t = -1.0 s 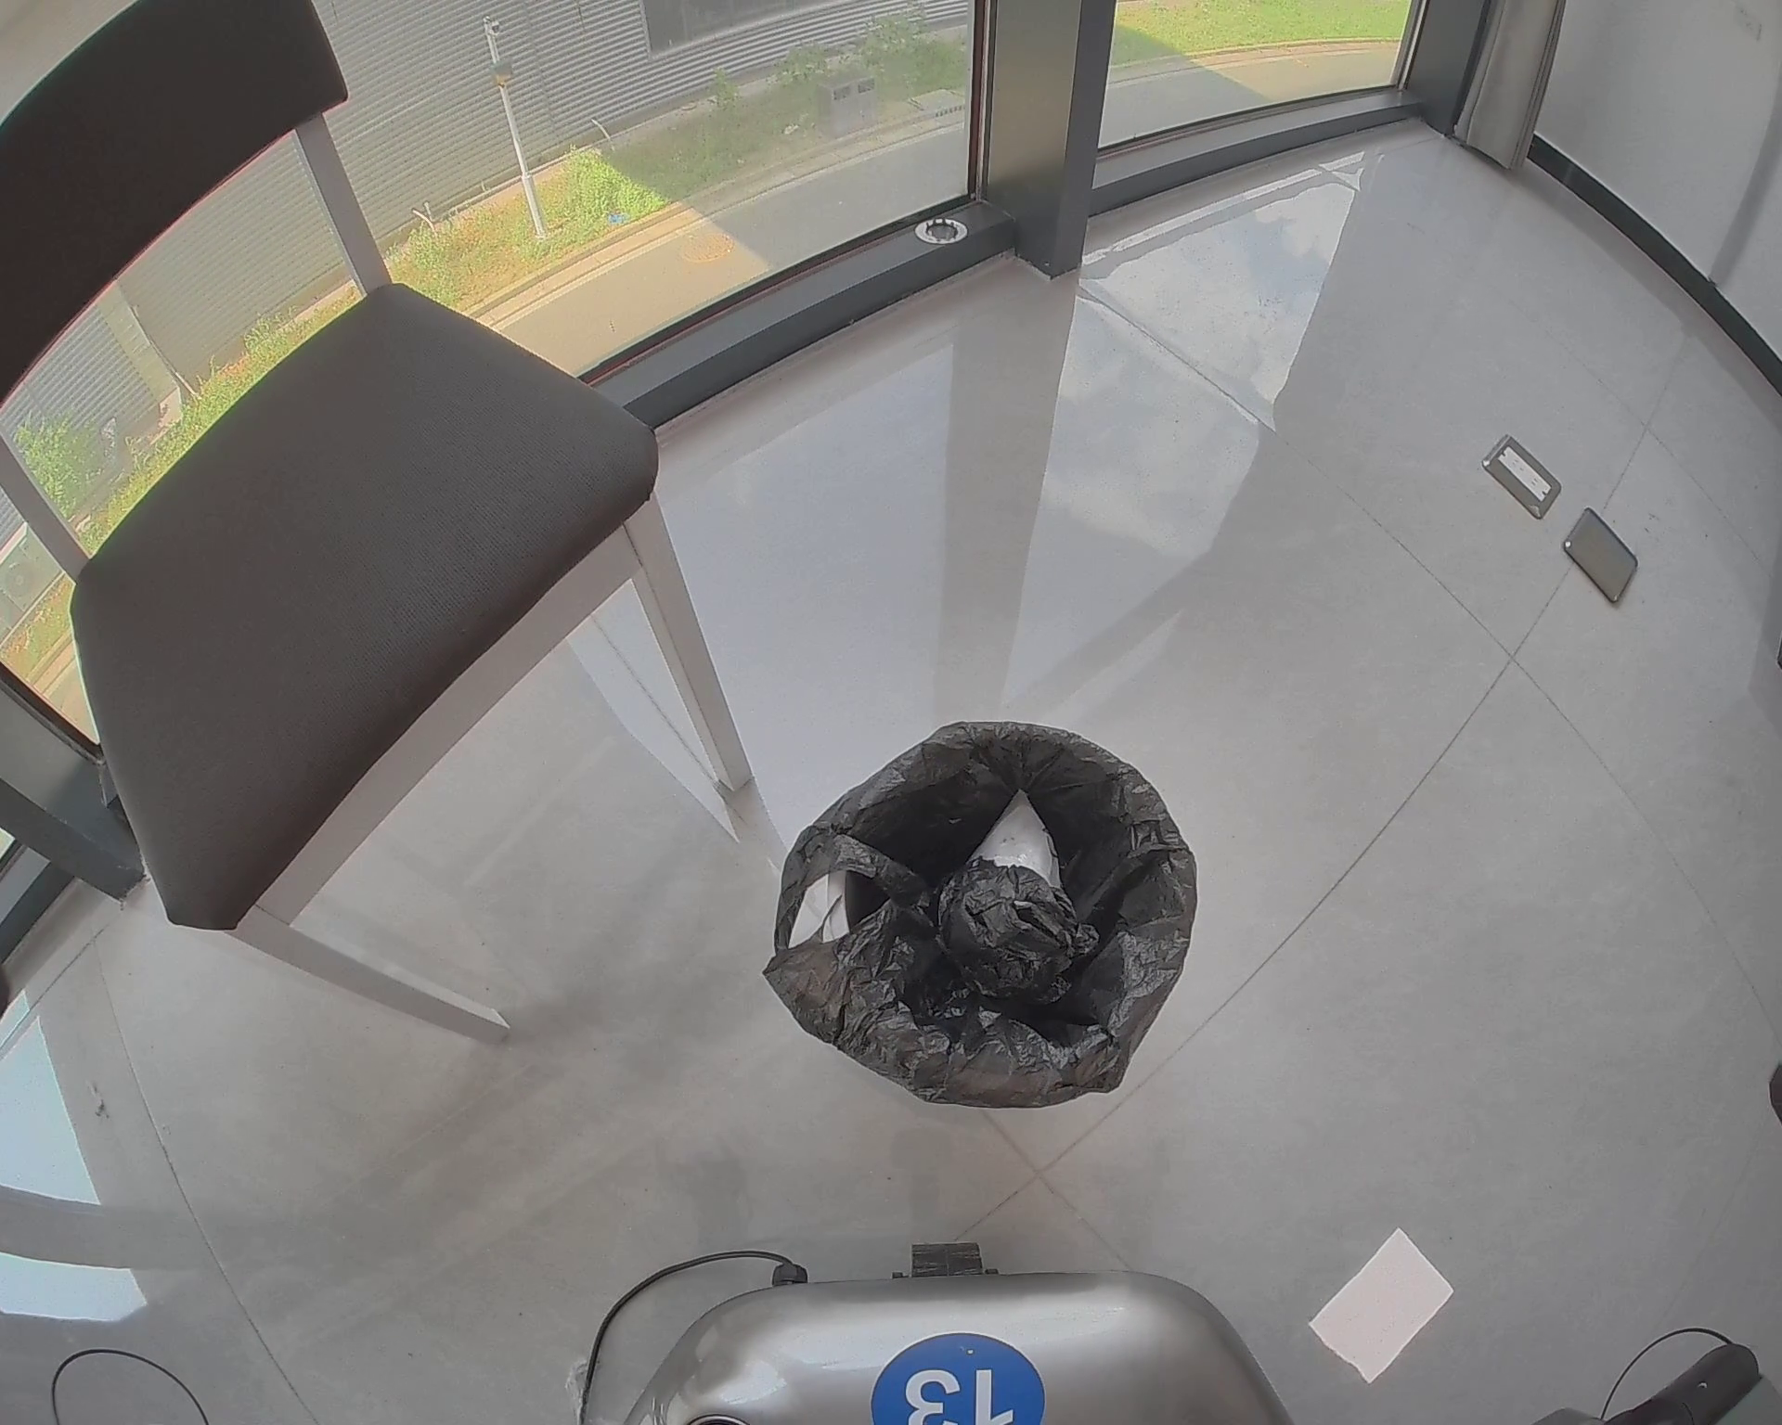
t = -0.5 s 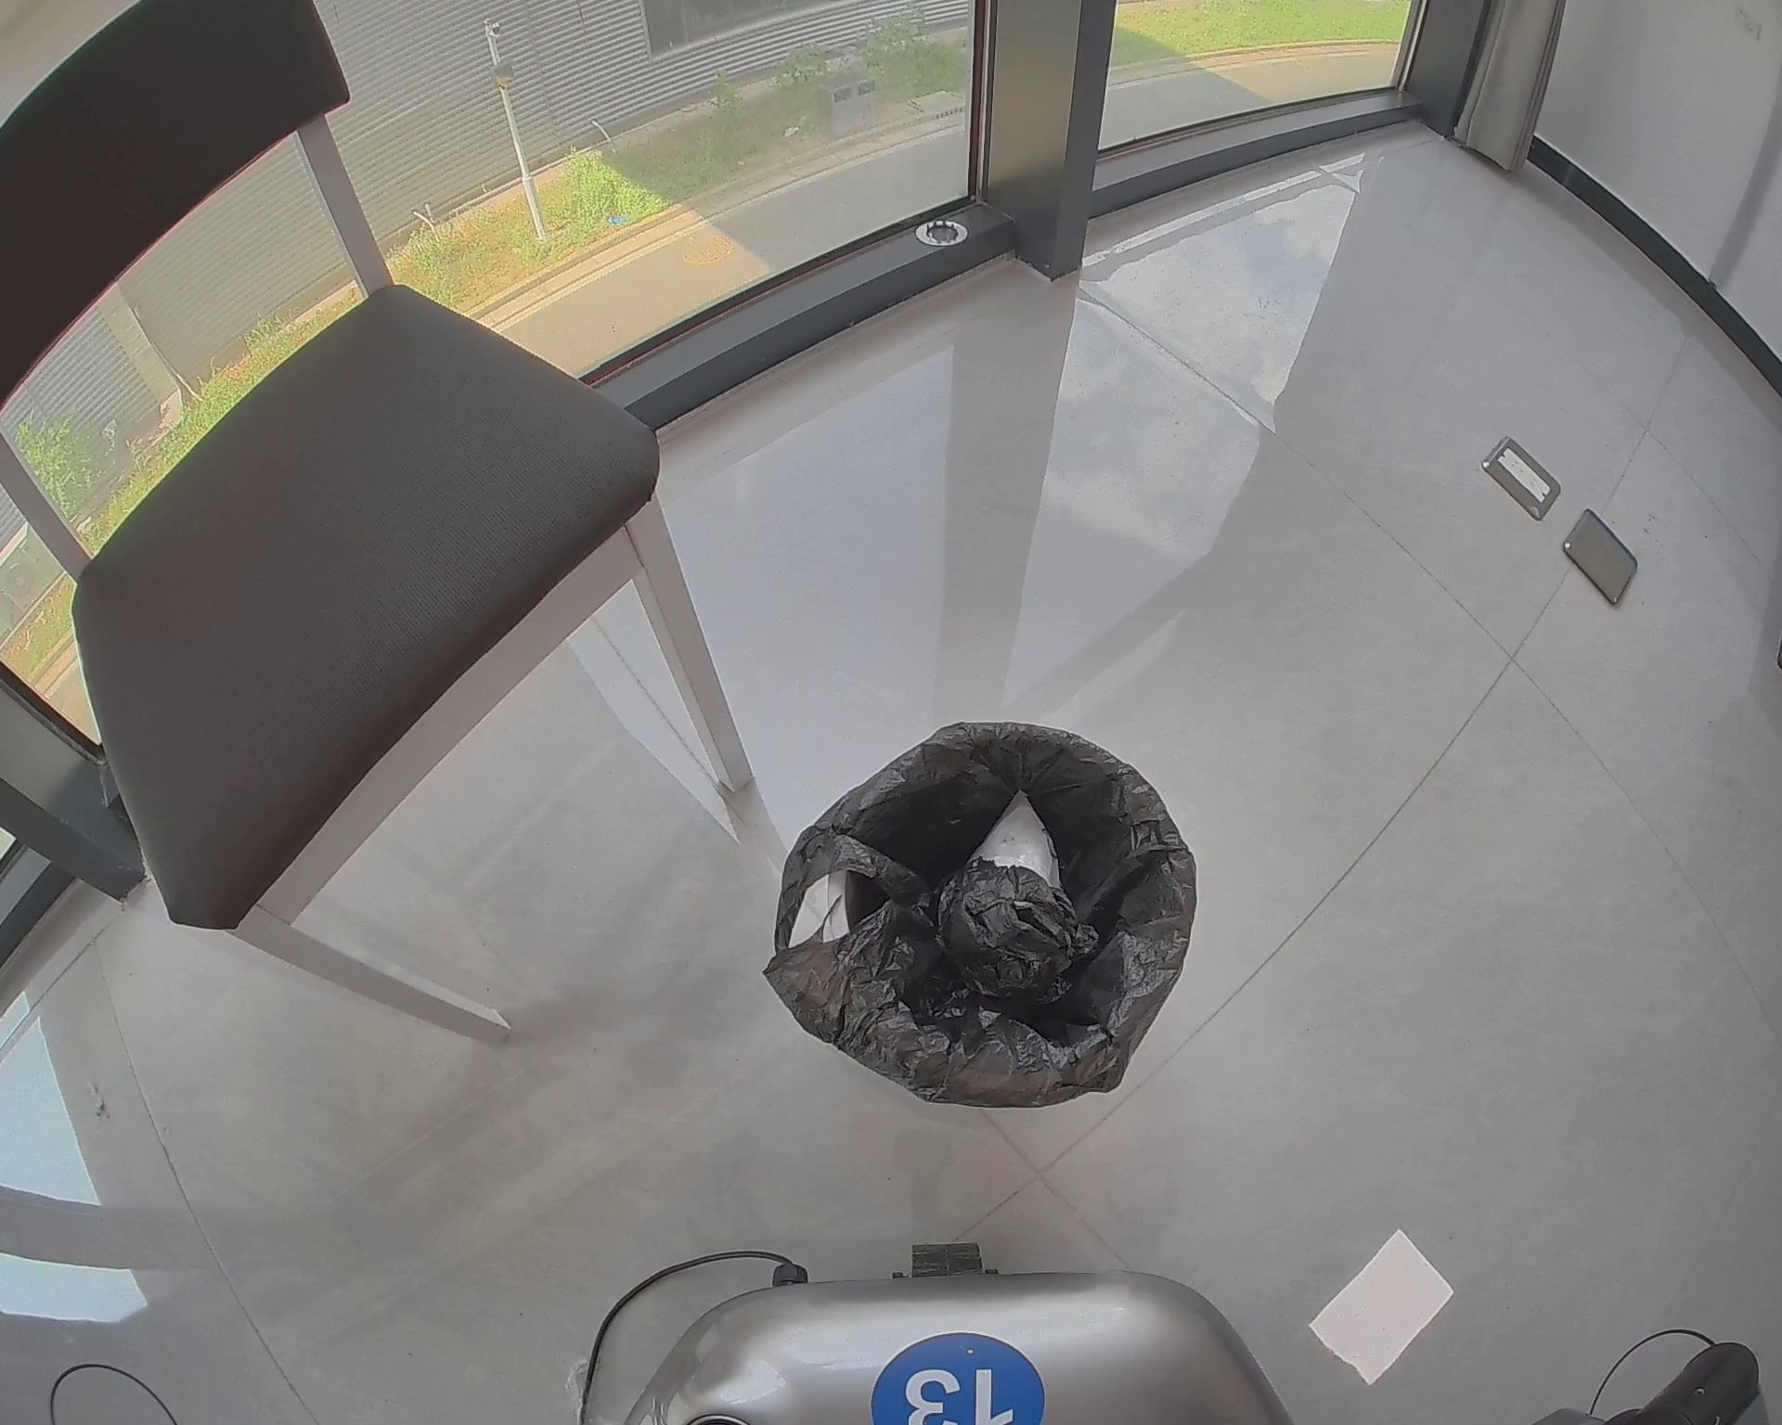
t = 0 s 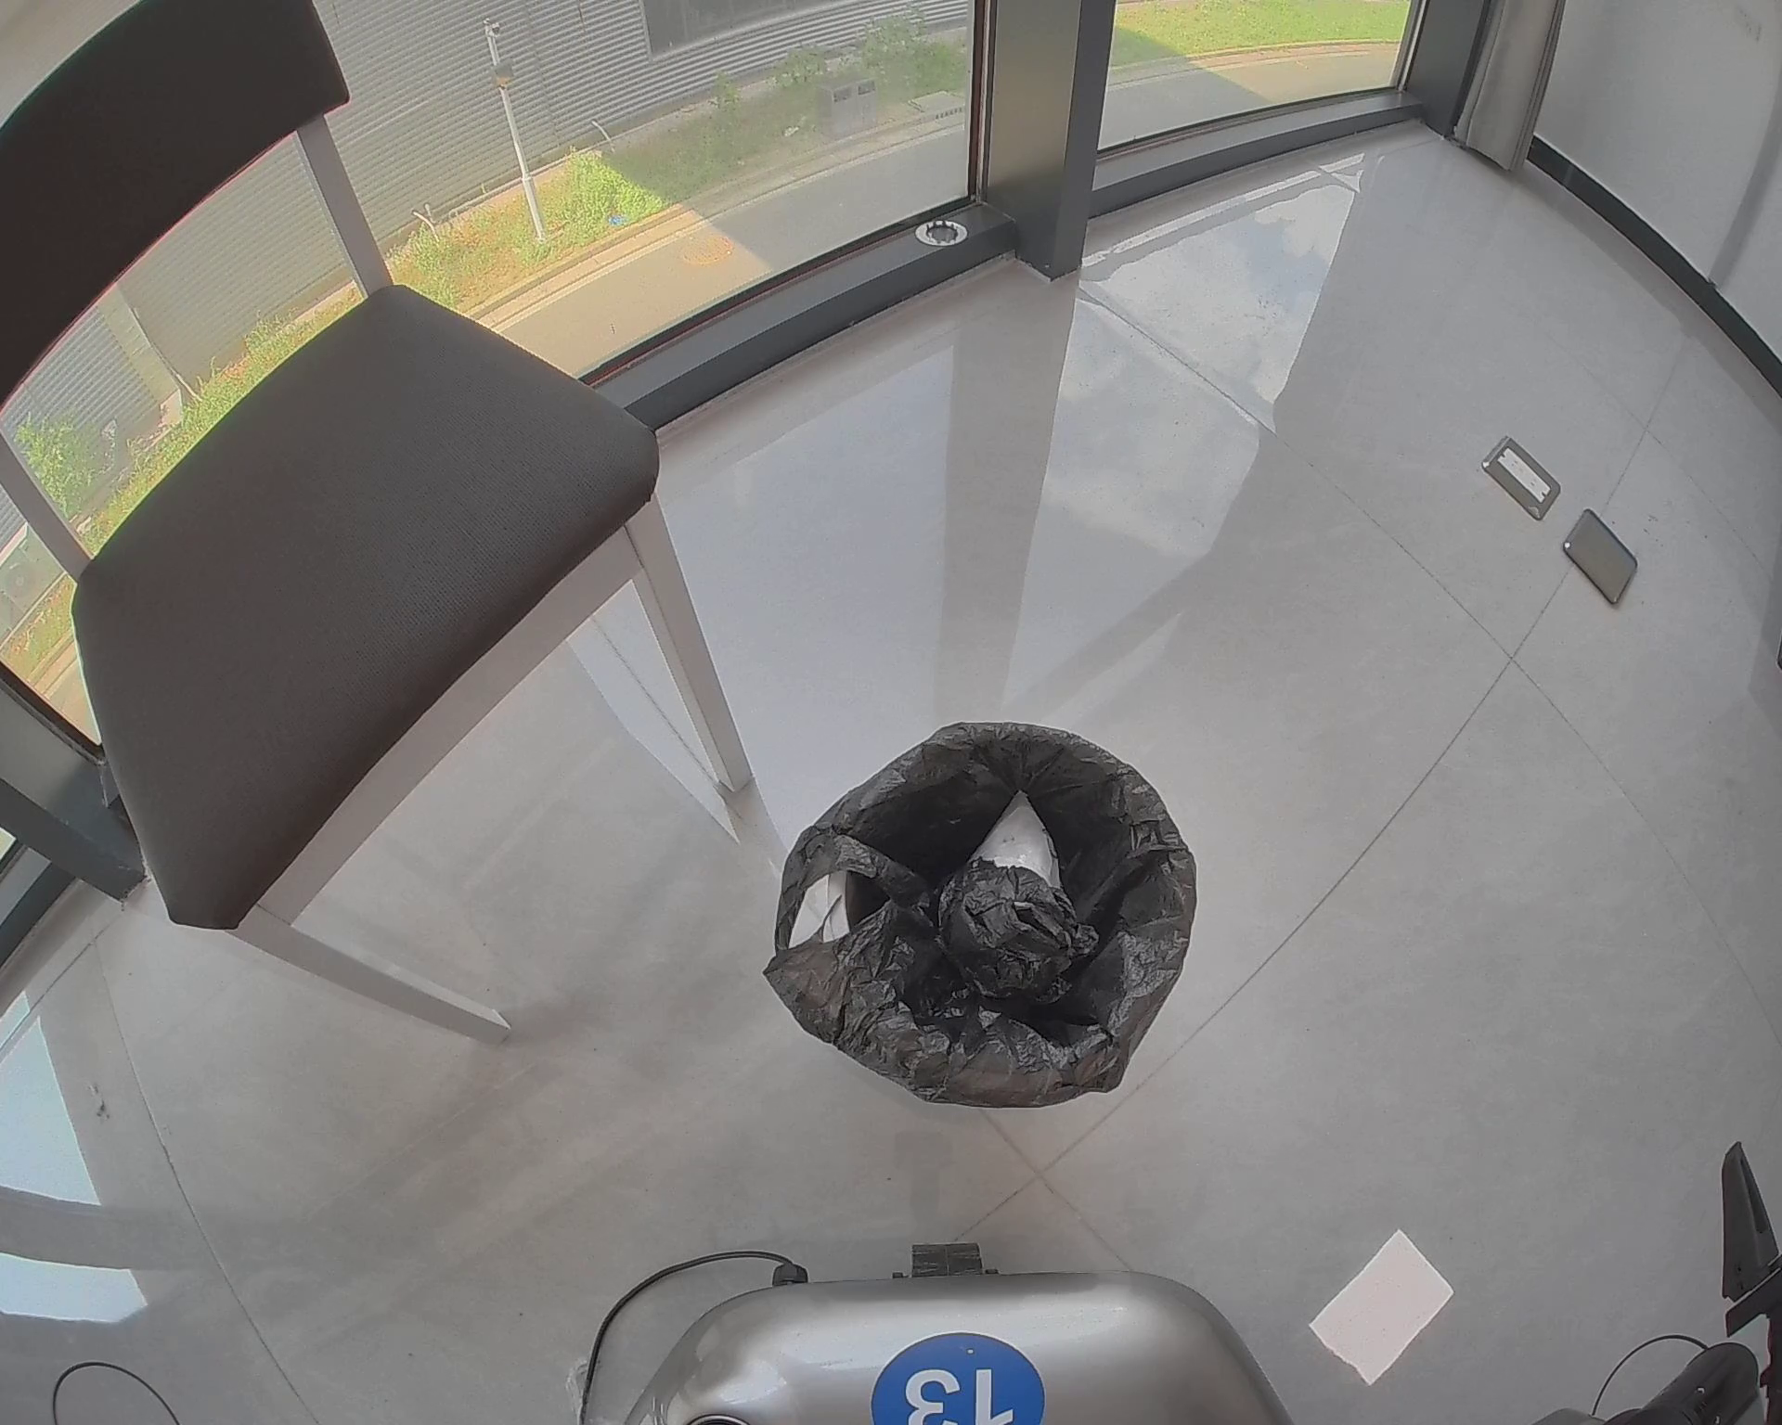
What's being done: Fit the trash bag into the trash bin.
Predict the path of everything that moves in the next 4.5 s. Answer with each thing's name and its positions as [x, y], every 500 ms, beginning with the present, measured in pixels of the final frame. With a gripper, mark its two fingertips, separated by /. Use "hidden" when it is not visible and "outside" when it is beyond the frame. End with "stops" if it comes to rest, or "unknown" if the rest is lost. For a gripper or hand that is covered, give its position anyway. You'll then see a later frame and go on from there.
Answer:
robot's left gripper: outside outside outside outside/[10, 1263] outside/[63, 1219] [88, 1201]/[206, 1255] [101, 1204]/[231, 1272] stops
robot's right gripper: [1742, 1143]/outside [1741, 1133]/outside [1741, 1134]/outside [1738, 1135]/outside [1737, 1137]/outside [1735, 1139]/outside [1721, 1152]/outside [1733, 1140]/outside [1731, 1144]/outside [1682, 1195]/[1778, 1119]

